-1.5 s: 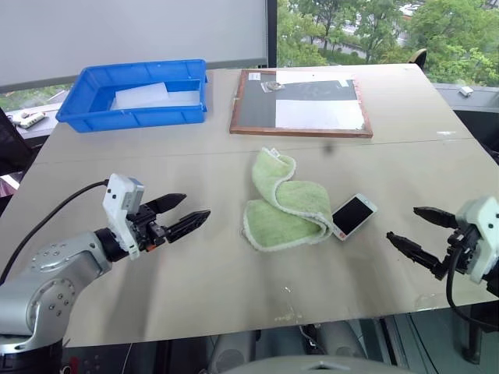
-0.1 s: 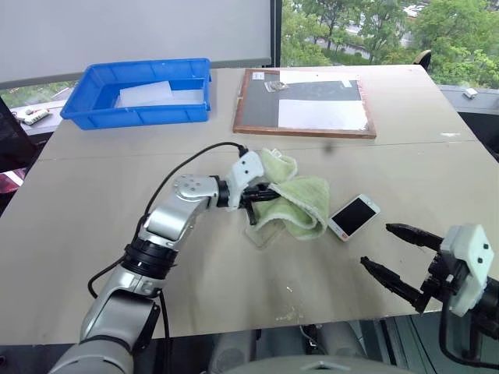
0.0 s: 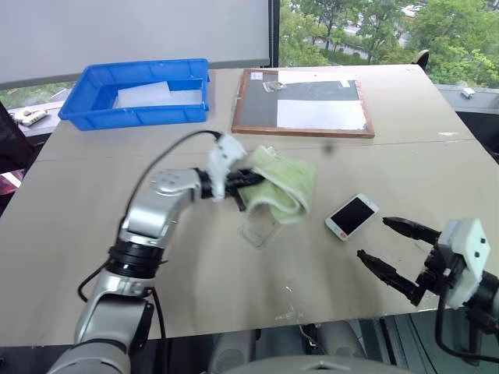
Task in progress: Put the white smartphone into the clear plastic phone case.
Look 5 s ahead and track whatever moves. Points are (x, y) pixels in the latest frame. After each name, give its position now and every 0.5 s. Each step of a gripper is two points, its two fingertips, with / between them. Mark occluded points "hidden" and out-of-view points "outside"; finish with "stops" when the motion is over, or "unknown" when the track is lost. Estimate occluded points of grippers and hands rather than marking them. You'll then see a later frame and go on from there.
green towel: (277, 184) (236, 184) (195, 184) (182, 186) (185, 187) (185, 189) (188, 189) (195, 189) stops
clear plastic phone case: (265, 223) (266, 222) (266, 221) (267, 221) (267, 221) (267, 221) (268, 221) (278, 222) (285, 222) stops
left gripper: (262, 177)/(264, 179) (221, 180)/(223, 183) (179, 184)/(182, 186) (154, 178)/(176, 184) (176, 190)/(204, 200) (248, 198)/(265, 222) (250, 199)/(250, 233) (265, 218)/(253, 239) (264, 210)/(260, 220) (285, 217)/(271, 229) (279, 216)/(265, 228)
right gripper: (383, 220)/(357, 252) (368, 204)/(345, 238) (354, 189)/(333, 223) (350, 186)/(330, 221) (352, 190)/(332, 224) (355, 201)/(333, 234) (357, 201)/(334, 235) (368, 224)/(343, 260) (371, 231)/(346, 269) (372, 230)/(346, 269) (372, 233)/(347, 273)

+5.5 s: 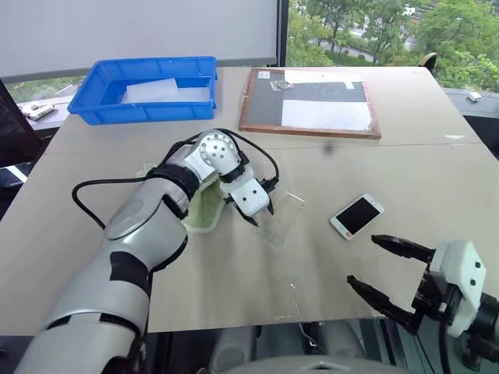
green towel: (193, 189) (192, 188) (191, 188) (192, 187) (190, 187) (188, 186) (186, 187) (184, 188) (180, 190) stops
white smartphone: (357, 217) (356, 216) (355, 215) (356, 215) (355, 215) (353, 214) (352, 215) (350, 216) (342, 216) (326, 212) (304, 209)
left gripper: (273, 215)/(258, 227) (284, 219)/(275, 227) (296, 224)/(295, 229) (290, 222)/(292, 234) (271, 219)/(278, 243) (252, 215)/(264, 252) (249, 222)/(265, 260) (247, 224)/(263, 264) (244, 219)/(260, 257) (239, 216)/(255, 251) (234, 215)/(248, 249)
right gripper: (371, 237)/(347, 277) (371, 234)/(346, 271) (372, 230)/(344, 262) (368, 222)/(349, 253) (360, 207)/(355, 239) (352, 192)/(360, 225) (349, 197)/(364, 226) (347, 198)/(364, 227) (345, 202)/(354, 227) (333, 201)/(335, 225) (312, 197)/(313, 221)

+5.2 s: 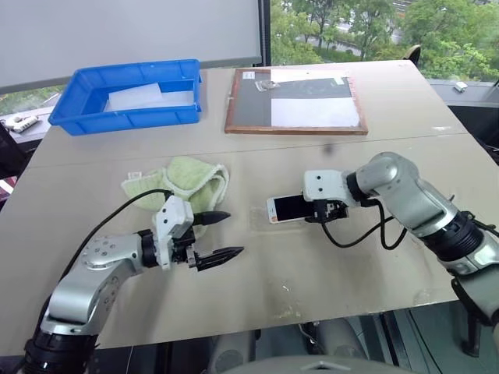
white smartphone: (296, 207) (293, 211) (288, 214) stops
right gripper: (304, 195)/(305, 220) (300, 199)/(302, 223) (296, 202)/(298, 226) (294, 204)/(295, 225) (292, 208)/(292, 221) (279, 210)/(279, 214) (271, 206)/(271, 209) (269, 214)/(269, 217) (274, 234)/(274, 237) (270, 222)/(271, 225) (272, 208)/(272, 211)

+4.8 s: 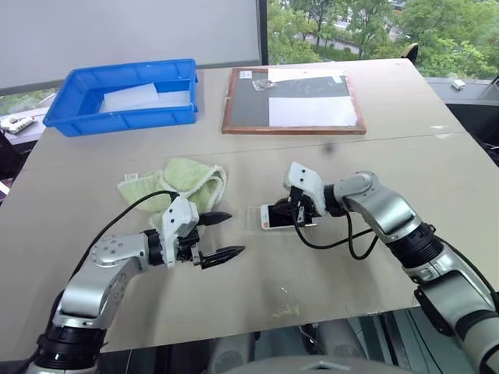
left gripper: (233, 216)/(246, 248) (234, 215)/(247, 246) (234, 213)/(249, 243) (235, 217)/(245, 238) (235, 228)/(237, 232) (236, 231)/(237, 234) (243, 233)/(244, 235) stops
right gripper: (273, 206)/(273, 210) (271, 210)/(271, 213) (271, 213)/(271, 216) (273, 213)/(273, 216) (271, 199)/(271, 202) (273, 185)/(273, 188) (282, 195)/(282, 198) (279, 198)/(279, 201) (274, 196)/(274, 199) (270, 202)/(270, 205) (270, 213)/(270, 216)

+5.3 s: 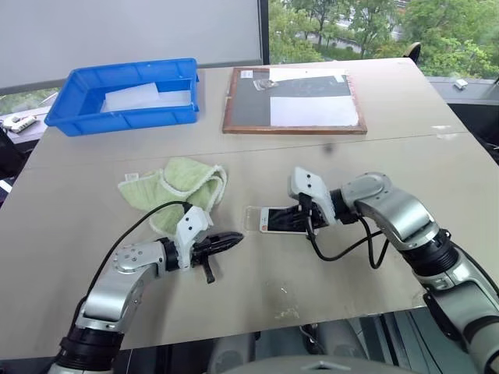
clear plastic phone case: (275, 219) (275, 218) (275, 217) (276, 218) (276, 219) (277, 220) (278, 219) (279, 218) (279, 216) (280, 215) (293, 216)
white smartphone: (288, 221) (288, 219) (288, 217) (289, 218) (289, 219) (289, 220) (290, 218) (287, 217) (283, 215) (278, 213) (292, 215)
left gripper: (243, 235)/(244, 237) (242, 235)/(243, 237) (237, 233)/(238, 235) (234, 230)/(236, 232) (235, 227)/(237, 230) (237, 225)/(238, 227) (242, 225)/(243, 227) (245, 224)/(247, 226) (247, 223)/(248, 225) (249, 221)/(249, 224) (257, 216)/(259, 219)
right gripper: (270, 220)/(270, 223) (280, 237)/(280, 241) (273, 228)/(273, 231) (269, 216)/(269, 219) (275, 208)/(275, 211) (281, 200)/(281, 203) (311, 207)/(311, 210) (316, 213)/(316, 216) (311, 210)/(311, 213) (306, 208)/(306, 211) (327, 206)/(327, 209)

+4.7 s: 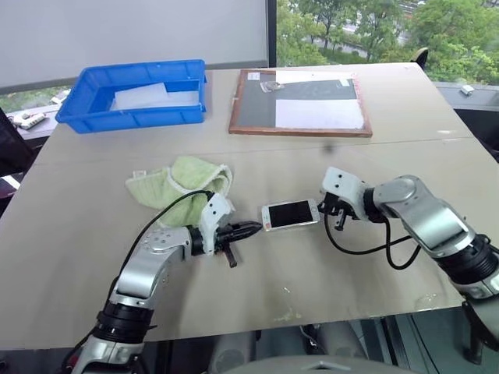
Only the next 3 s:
white smartphone: (290, 214) (293, 215) (291, 215) (292, 216) (294, 219) (295, 220) (296, 222)
left gripper: (261, 224)/(263, 227) (255, 211)/(257, 214) (284, 218)/(285, 221) (281, 220)/(283, 223) (276, 214)/(280, 219) (268, 208)/(274, 215) (259, 201)/(268, 211)
right gripper: (318, 206)/(318, 209) (332, 206)/(332, 210) (306, 201)/(306, 204) (305, 210)/(305, 213) (310, 209)/(308, 216) (315, 207)/(311, 219) (320, 205)/(313, 222)

